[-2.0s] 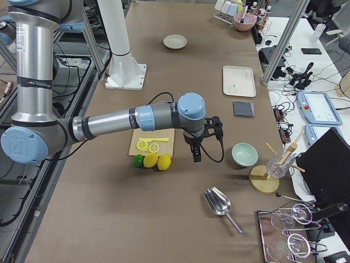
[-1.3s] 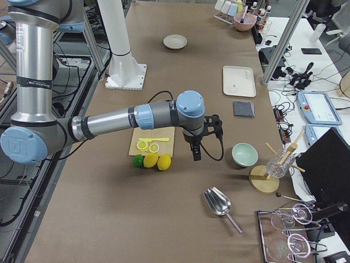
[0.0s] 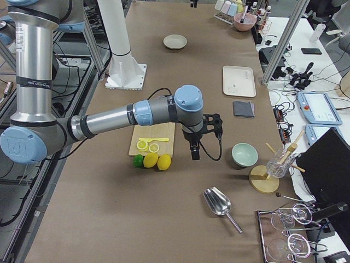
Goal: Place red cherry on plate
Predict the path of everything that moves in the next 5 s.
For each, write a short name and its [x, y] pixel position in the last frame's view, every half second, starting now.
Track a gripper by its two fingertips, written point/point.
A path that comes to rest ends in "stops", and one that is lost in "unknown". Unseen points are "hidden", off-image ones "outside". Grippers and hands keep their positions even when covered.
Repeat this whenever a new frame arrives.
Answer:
round cream plate: [175, 42] [175, 42] [175, 42] [175, 42] [175, 42] [175, 42] [175, 42] [174, 41] [172, 40] [172, 39] [183, 34]
robot's left gripper: [193, 7]/[190, 7] [194, 17]/[190, 17] [191, 26]/[187, 27] [185, 32]/[181, 33] [181, 33]/[177, 33] [180, 35]/[176, 35] [179, 36]/[176, 36] [178, 36]/[177, 36] [177, 37]/[177, 37] [175, 36]/[175, 36] [184, 31]/[184, 31]

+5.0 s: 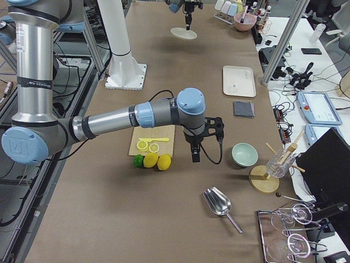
round cream plate: [184, 33] [191, 45] [199, 56] [198, 66] [196, 72] [192, 75] [191, 76] stops
robot's left gripper: [185, 31]/[185, 31] [198, 35]/[198, 35] [201, 48]/[201, 48] [200, 58]/[200, 59] [197, 64]/[197, 65] [194, 67]/[194, 67] [192, 68]/[191, 70] [199, 57]/[197, 60] [214, 25]/[211, 29] [209, 2]/[208, 4] outside/[203, 1]
robot's right gripper: [196, 141]/[197, 160] [196, 141]/[197, 160] [195, 141]/[196, 160] [195, 142]/[195, 161] [193, 141]/[193, 161] [193, 142]/[193, 161] [193, 142]/[193, 161] [196, 140]/[195, 159] [204, 124]/[205, 143] [208, 110]/[211, 127] [205, 97]/[210, 112]

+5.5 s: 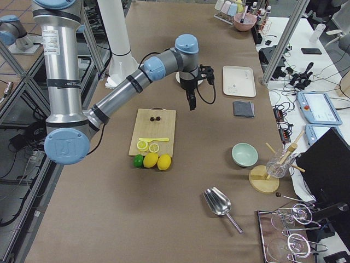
dark red cherry pair: [155, 119] [155, 119] [155, 119] [155, 119] [155, 119] [155, 118] [156, 117] [163, 108] [178, 87] [193, 69] [193, 70]
robot's right gripper: [189, 96]/[192, 110] [171, 105]/[173, 118] [163, 106]/[164, 117] [159, 107]/[160, 117] [156, 111]/[157, 120] [156, 114]/[157, 122] [157, 118]/[157, 119] [159, 115]/[159, 115] [175, 98]/[175, 98] [195, 69]/[195, 69] [199, 66]/[199, 66]

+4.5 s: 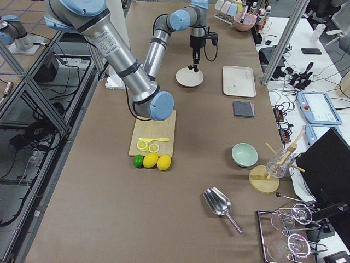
dark red cherry pair: [193, 68] [193, 70] [193, 72] [193, 74] [188, 76] stops
robot's left gripper: outside/[203, 0] outside/[203, 1] outside/[202, 1] outside/[202, 0] outside/[202, 0] outside outside outside/[202, 1] [203, 1]/[202, 5] [203, 5]/[201, 9] [201, 6]/[199, 10]
robot's right gripper: [194, 70]/[194, 70] [199, 66]/[199, 66] [199, 68]/[199, 69] [193, 74]/[193, 74] [188, 76]/[188, 76] [191, 74]/[191, 77] [197, 69]/[199, 77] [206, 91]/[210, 101] [202, 117]/[208, 131] [195, 129]/[201, 144] [194, 147]/[201, 164]

